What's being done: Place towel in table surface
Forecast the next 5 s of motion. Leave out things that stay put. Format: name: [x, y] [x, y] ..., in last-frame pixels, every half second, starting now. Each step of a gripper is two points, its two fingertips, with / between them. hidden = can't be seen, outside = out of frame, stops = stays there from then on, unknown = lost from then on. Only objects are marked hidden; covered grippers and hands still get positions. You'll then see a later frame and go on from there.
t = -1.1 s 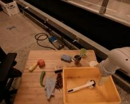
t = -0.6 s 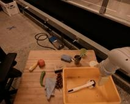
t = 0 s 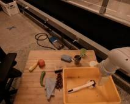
robot's right gripper: [99, 84]/[95, 68] [99, 84]/[95, 68] [99, 84]/[94, 68] [90, 80]/[83, 64] [83, 80]/[75, 64] [82, 79]/[74, 63] [67, 77]/[59, 62] [54, 80]/[45, 66] [53, 81]/[44, 66] [51, 87]/[43, 73] [51, 93]/[43, 80]

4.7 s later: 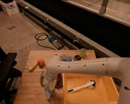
gray towel: [50, 87] [50, 88] [50, 87] [49, 85] [48, 82] [48, 78] [49, 74] [48, 76] [47, 79] [46, 80] [47, 81]
robot's right gripper: [51, 90]/[43, 76] [51, 95]/[44, 82] [51, 97]/[44, 84] [48, 93]/[46, 88] [47, 87]/[47, 86] [48, 78]/[48, 77] [49, 74]/[49, 73] [47, 77]/[47, 76] [46, 80]/[45, 78] [48, 86]/[44, 76] [49, 88]/[45, 74]

